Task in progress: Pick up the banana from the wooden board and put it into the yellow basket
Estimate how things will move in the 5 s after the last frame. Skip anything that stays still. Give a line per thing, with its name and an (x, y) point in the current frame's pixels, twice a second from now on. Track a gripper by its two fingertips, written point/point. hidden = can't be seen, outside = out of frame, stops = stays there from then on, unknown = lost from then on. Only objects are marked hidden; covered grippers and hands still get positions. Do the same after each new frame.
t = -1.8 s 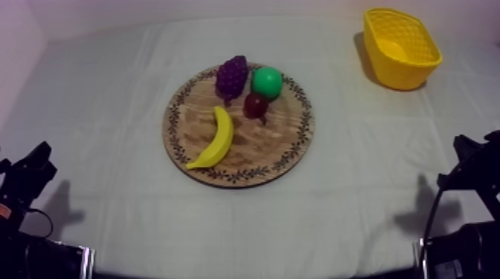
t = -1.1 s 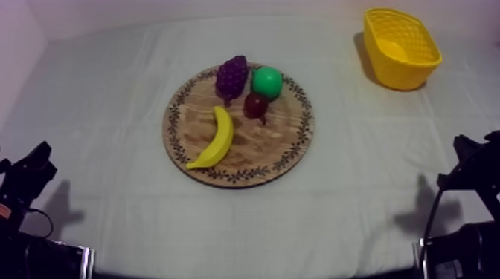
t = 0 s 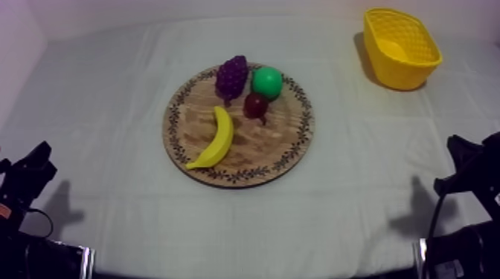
robot's right gripper: (450, 141)/(451, 140) (450, 134)/(451, 133) (443, 71)/(444, 71) (380, 24)/(381, 23) (287, 57)/(288, 56) (241, 127)/(248, 125) (237, 140)/(254, 135) (218, 144)/(271, 130) (205, 139)/(253, 127) (202, 137)/(243, 126) (208, 133)/(242, 123)

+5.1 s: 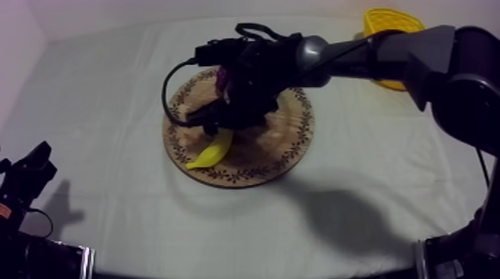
yellow banana: (219, 141) (219, 135) (219, 120) (278, 45) (348, 4) (397, 15) (405, 33) (403, 48) (401, 51) stops
robot's right gripper: (210, 133)/(241, 123) (220, 140)/(239, 132) (207, 106)/(227, 99) (256, 8)/(275, 9) outside (394, 8)/(408, 14) (402, 26)/(415, 31) (396, 42)/(409, 47) (398, 39)/(416, 47) (422, 41)/(423, 42) (444, 63)/(444, 64)

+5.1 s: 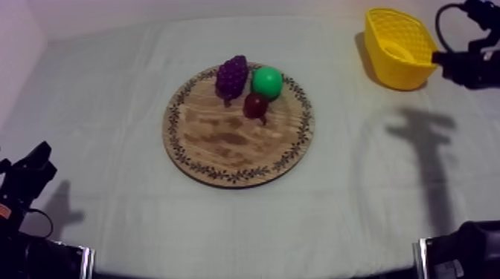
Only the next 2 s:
robot's right gripper: (445, 72)/(445, 72) (443, 127)/(444, 127) (449, 151)/(450, 151) (456, 148)/(456, 148) (460, 141)/(461, 141)

